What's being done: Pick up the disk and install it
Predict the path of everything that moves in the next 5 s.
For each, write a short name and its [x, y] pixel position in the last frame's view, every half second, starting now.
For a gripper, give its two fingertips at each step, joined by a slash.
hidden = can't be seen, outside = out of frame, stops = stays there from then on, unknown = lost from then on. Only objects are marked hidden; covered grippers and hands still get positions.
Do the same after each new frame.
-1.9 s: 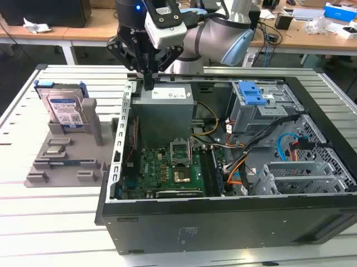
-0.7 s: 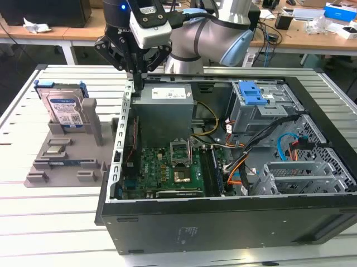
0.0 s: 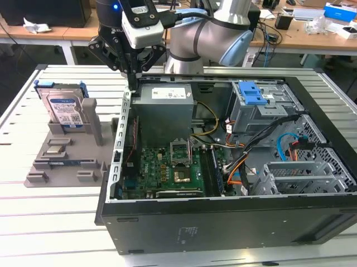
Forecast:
gripper: [137, 88]/[137, 88] [132, 88]/[132, 88] [129, 88]/[128, 88] [126, 88]/[125, 88] [123, 88]/[122, 88] [119, 88]/[118, 88] [115, 88]/[115, 88] [112, 88]/[112, 88] [108, 88]/[108, 88] [105, 88]/[105, 88] [101, 88]/[101, 88]

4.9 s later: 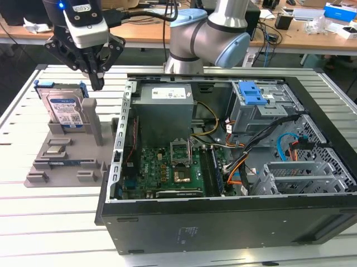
gripper: [102, 88]/[101, 88] [95, 88]/[95, 88] [90, 88]/[90, 88] [85, 88]/[85, 88] [81, 88]/[81, 88] [77, 88]/[77, 88] [72, 88]/[72, 88] [67, 88]/[66, 88] [61, 88]/[61, 88] [56, 88]/[56, 88] [49, 88]/[49, 88]

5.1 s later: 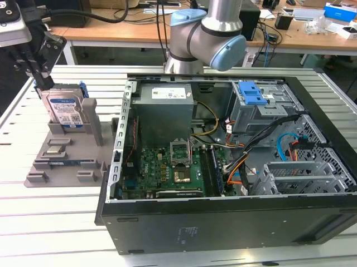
gripper: [48, 88]/[48, 88] [42, 88]/[42, 88] [38, 88]/[38, 88] [34, 88]/[34, 88] [30, 88]/[30, 88] [27, 88]/[26, 88] [23, 88]/[23, 88] [19, 88]/[18, 88] [14, 88]/[13, 88] [11, 88]/[10, 88] [7, 88]/[6, 88]

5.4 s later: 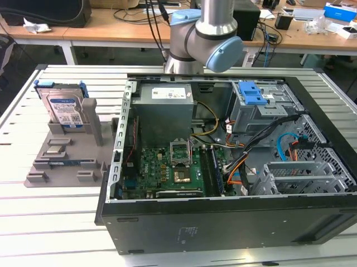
gripper: [4, 88]/[3, 88] outside [1, 85]/[0, 85] [11, 79]/[11, 79] [21, 76]/[21, 76] stops

